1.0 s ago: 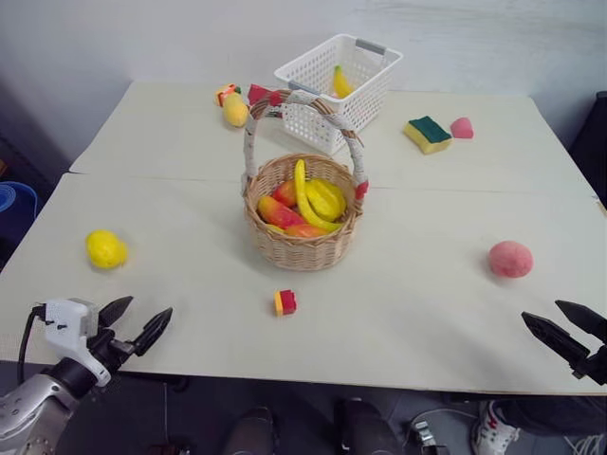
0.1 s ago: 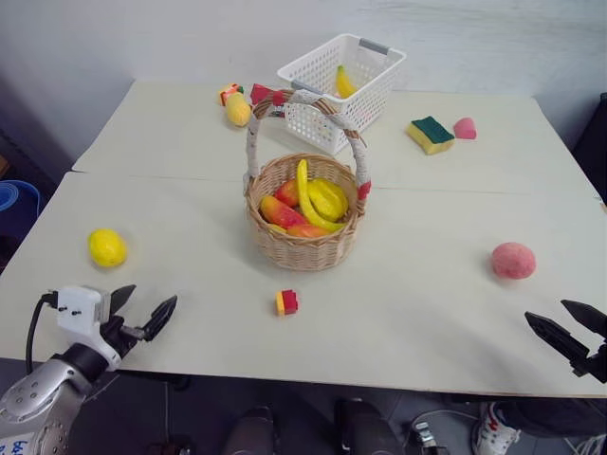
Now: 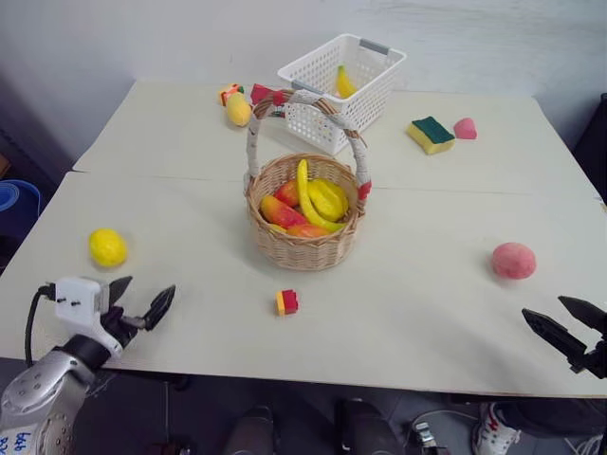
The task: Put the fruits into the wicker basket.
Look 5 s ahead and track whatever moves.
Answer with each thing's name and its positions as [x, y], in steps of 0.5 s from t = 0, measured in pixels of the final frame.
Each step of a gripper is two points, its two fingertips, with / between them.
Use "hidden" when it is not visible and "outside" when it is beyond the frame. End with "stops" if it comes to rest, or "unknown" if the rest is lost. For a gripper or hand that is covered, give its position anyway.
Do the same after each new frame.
red and yellow toy block: [287, 302] [287, 302] [287, 302] [283, 301] [232, 309] [45, 308] [38, 317] hidden [38, 313] stops
yellow lemon: [107, 247] [108, 246] [102, 248] [105, 245] [102, 246] [110, 242] [100, 246] [100, 246] [104, 241] [169, 207] [272, 188]
left gripper: [132, 276]/[175, 285] [205, 266]/[233, 297] [280, 275]/[287, 317] [297, 290]/[300, 326] [244, 301]/[252, 316] [45, 302]/[70, 296] [8, 275]/[67, 267] [68, 230]/[120, 229] [85, 229]/[126, 230] [156, 200]/[191, 204] [270, 170]/[296, 195]
right gripper: [522, 309]/[558, 297] [443, 344]/[448, 289] [415, 353]/[411, 287] [402, 346]/[402, 283] [385, 335]/[384, 275] [363, 316]/[360, 260] [364, 312]/[361, 257] [359, 311]/[358, 256] [358, 308]/[362, 255] [359, 310]/[364, 257] [371, 262]/[392, 218]

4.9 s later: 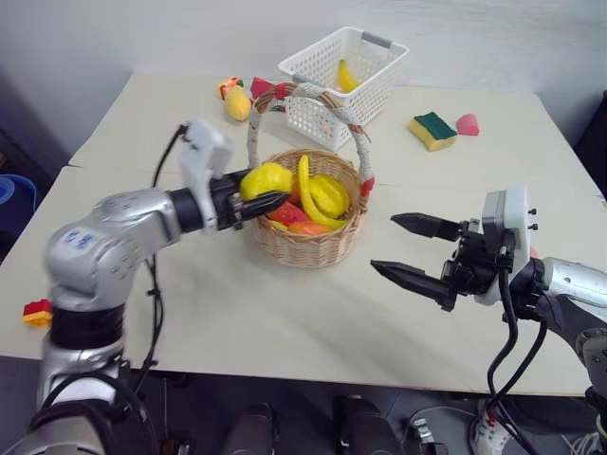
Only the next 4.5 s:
red and yellow toy block: [38, 313] [36, 318] [41, 314] [38, 318] [35, 320] [25, 327] hidden hidden hidden hidden
yellow lemon: [267, 184] [296, 206] [302, 206] [295, 206] [292, 206] [287, 206] [294, 202] [297, 201] [297, 192] [322, 182]
pink peach: [517, 260] hidden [515, 258] [510, 254] [483, 246] [377, 254] [300, 219] [269, 206] [267, 184] [285, 162]
wicker basket: [308, 197] [303, 196] [308, 197] [302, 196] [299, 196] [290, 197] [292, 194] [293, 192] [299, 184] [327, 168]
left gripper: [266, 169]/[290, 194] [290, 174]/[318, 200] [308, 198]/[305, 253] [341, 200]/[337, 261] [335, 188]/[338, 246] [281, 187]/[294, 232] [256, 177]/[272, 221] [254, 167]/[272, 211] [260, 161]/[278, 204] [263, 159]/[280, 203]
right gripper: [370, 262]/[390, 218] [374, 263]/[399, 220] [534, 277]/[589, 278] [490, 248]/[535, 247] [466, 244]/[500, 240] [373, 265]/[393, 243] [327, 227]/[354, 204] [323, 193]/[356, 175] [343, 173]/[366, 164] [381, 155]/[396, 150]

